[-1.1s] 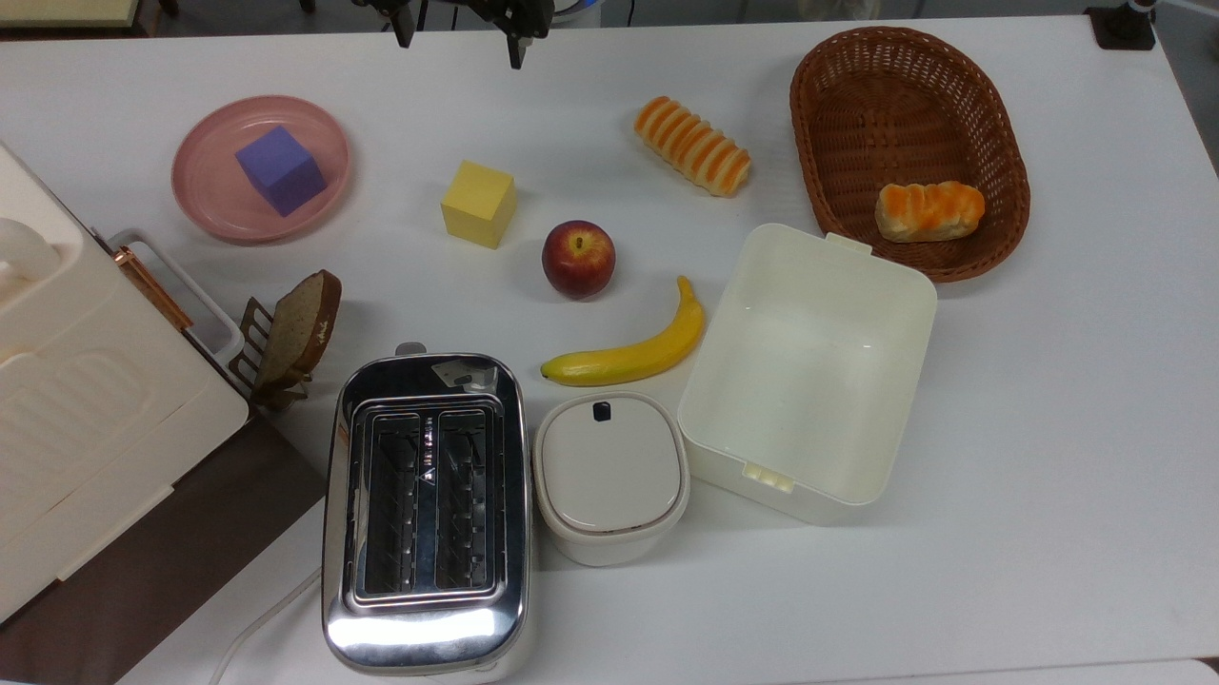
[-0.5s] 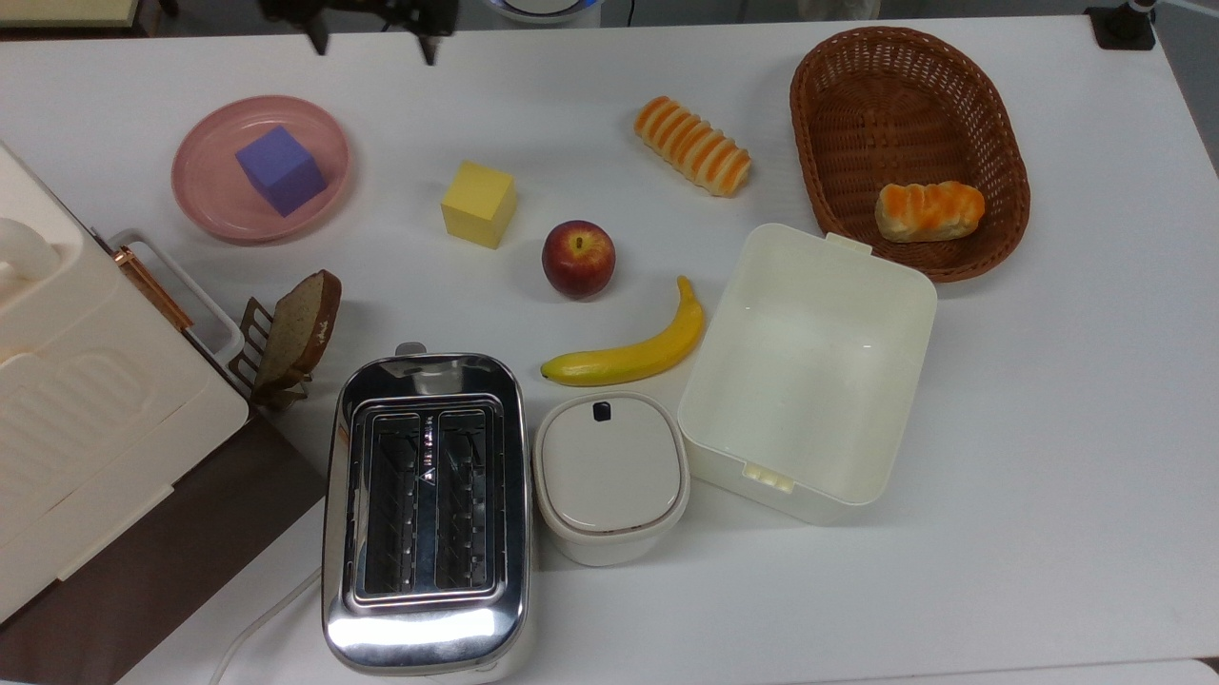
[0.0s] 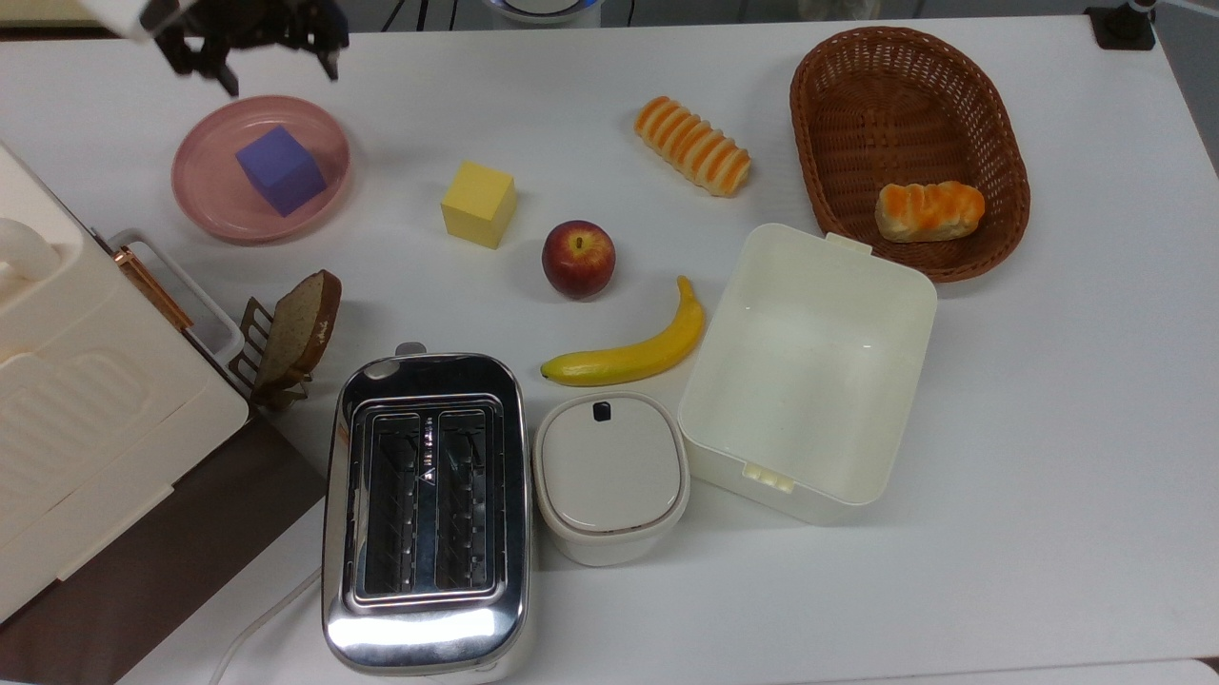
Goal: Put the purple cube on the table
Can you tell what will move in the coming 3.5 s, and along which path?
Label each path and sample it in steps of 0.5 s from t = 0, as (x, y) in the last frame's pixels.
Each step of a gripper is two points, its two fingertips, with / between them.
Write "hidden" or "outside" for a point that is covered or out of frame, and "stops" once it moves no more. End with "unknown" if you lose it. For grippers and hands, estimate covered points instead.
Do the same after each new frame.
purple cube: (280, 171) (280, 171) (281, 171) (285, 162) (321, 148) (430, 179) (453, 191) (453, 190)
yellow cube: (480, 204) (480, 204) (480, 204) (480, 204) (486, 206) (504, 216) (514, 225) (514, 225)
gripper: (238, 89)/(329, 73) (232, 157)/(310, 120) (236, 173)/(304, 133) (247, 171)/(288, 146) (286, 130)/(331, 105) (409, 175)/(452, 154) (426, 185)/(501, 161) (370, 116)/(463, 110)

